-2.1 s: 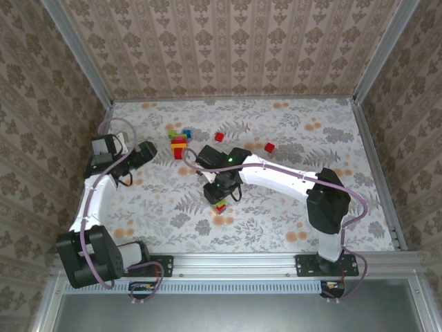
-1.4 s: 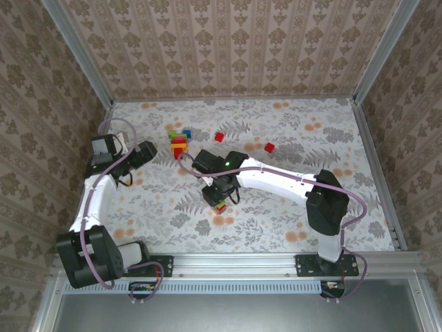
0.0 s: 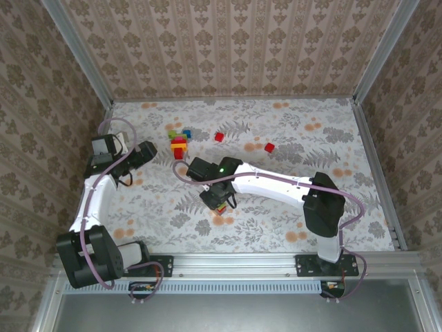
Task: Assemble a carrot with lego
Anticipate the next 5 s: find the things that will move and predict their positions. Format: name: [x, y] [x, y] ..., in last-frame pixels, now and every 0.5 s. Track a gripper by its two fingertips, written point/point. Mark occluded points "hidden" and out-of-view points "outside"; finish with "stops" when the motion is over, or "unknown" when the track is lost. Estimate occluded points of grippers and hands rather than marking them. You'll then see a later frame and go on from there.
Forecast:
green-topped lego stack: [218, 205] [218, 205] [218, 206] [219, 209] [221, 212] [219, 214] [215, 214] stops
robot's left gripper: [135, 162]/[153, 150] [135, 162]/[153, 150] [135, 162]/[153, 150] [135, 162]/[153, 150] [135, 162]/[153, 150] [135, 162]/[153, 150] [135, 162]/[153, 150] [135, 162]/[153, 150] [135, 161]/[153, 149] [185, 154]/[201, 160] [196, 170]/[209, 188]
robot's right gripper: [212, 203]/[218, 198] [211, 203]/[216, 198] [212, 204]/[217, 198] [218, 212]/[221, 204] [217, 214]/[219, 205] [214, 214]/[216, 206] [211, 215]/[212, 206] [212, 220]/[214, 205] [208, 214]/[210, 193] [242, 163]/[259, 149] [264, 148]/[281, 143]

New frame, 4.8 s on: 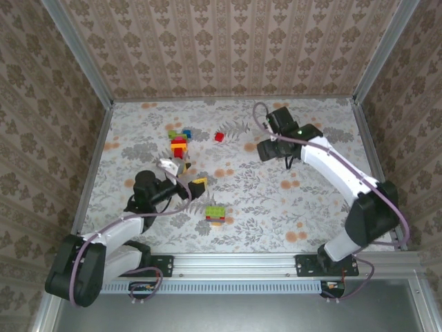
robot's left gripper: [190, 165]/[206, 179] [203, 173]/[213, 196] [209, 179]/[217, 201] [211, 180]/[219, 203] [209, 177]/[218, 200] [209, 176]/[218, 198] stops
robot's right gripper: [263, 153]/[282, 147] [262, 146]/[277, 141] [262, 143]/[275, 136] [264, 147]/[276, 141] [236, 130]/[249, 122] [217, 139]/[228, 129] [216, 138]/[227, 129] [214, 139]/[222, 132] [217, 141]/[224, 135] [219, 144]/[226, 138] [218, 144]/[225, 138]

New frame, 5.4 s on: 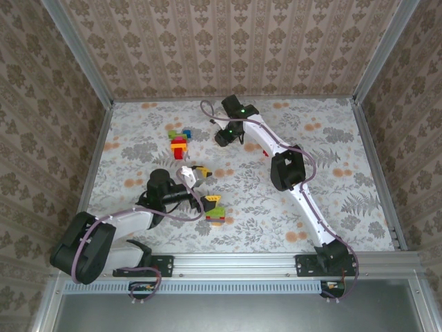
robot's left gripper: [211, 175]/[220, 197] [211, 175]/[220, 197] [212, 175]/[220, 197] [212, 175]/[220, 197] [212, 175]/[221, 196] [212, 174]/[221, 196] [213, 174]/[221, 195] [213, 174]/[221, 195] [214, 175]/[221, 197] [220, 188]/[224, 212] [219, 199]/[223, 223]
robot's right gripper: [219, 143]/[225, 138] [224, 148]/[229, 144] [242, 165]/[248, 161] [251, 182]/[259, 179] [251, 191]/[265, 187] [251, 183]/[263, 181] [252, 183]/[264, 180] [252, 185]/[264, 182] [254, 185]/[263, 183] stops

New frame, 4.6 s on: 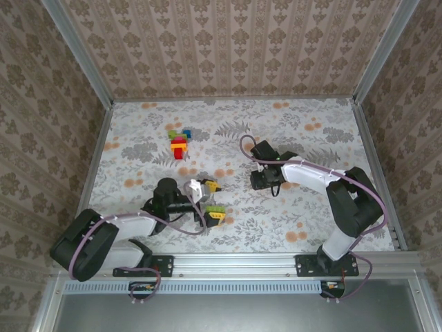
green-topped lego stack: [215, 214] [215, 214] [215, 214] [215, 214] [215, 214] [215, 214] [219, 212] [224, 210] [229, 208] [234, 207] [238, 206]
robot's left gripper: [221, 191]/[225, 215] [219, 199]/[223, 224] [217, 202]/[221, 223] [217, 204]/[221, 223] [217, 209]/[219, 220] [217, 209]/[219, 218] [220, 209]/[221, 217] [228, 206]/[228, 215] [226, 206]/[227, 215] [232, 211]/[232, 220] [239, 204]/[239, 213]

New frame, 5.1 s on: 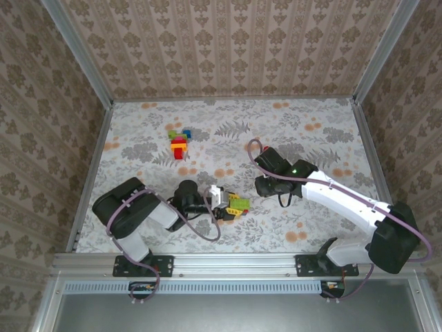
robot's right gripper: [261, 187]/[268, 185] [264, 185]/[271, 183] [264, 185]/[271, 183] [264, 185]/[272, 183] [264, 186]/[271, 185] [264, 194]/[271, 194] [255, 196]/[262, 196] [250, 199]/[258, 200] [248, 202]/[256, 202] stops

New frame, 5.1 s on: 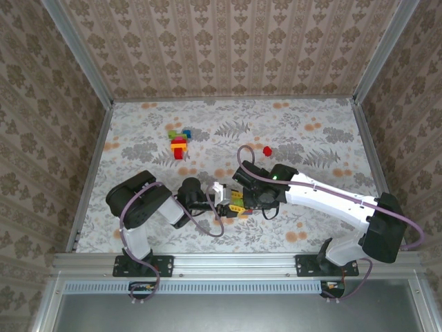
small red lego brick: hidden hidden hidden hidden hidden [253, 201] [253, 201] [253, 195] [251, 191] [249, 190] [247, 189]
robot's left gripper: [244, 201]/[244, 209] [244, 201]/[244, 209] [244, 200]/[244, 208] [244, 200]/[244, 208] [243, 198]/[243, 214] [241, 193]/[243, 216] [237, 185]/[238, 209] [231, 190]/[232, 215] [227, 191]/[228, 216] stops
robot's right gripper: [250, 204]/[258, 204] [250, 204]/[258, 204] [250, 203]/[258, 203] [247, 204]/[260, 203] [247, 194]/[264, 193] [262, 208]/[278, 207] [259, 210]/[273, 209] [263, 204]/[277, 204] [263, 202]/[277, 201] [263, 194]/[277, 194] [259, 187]/[272, 186]

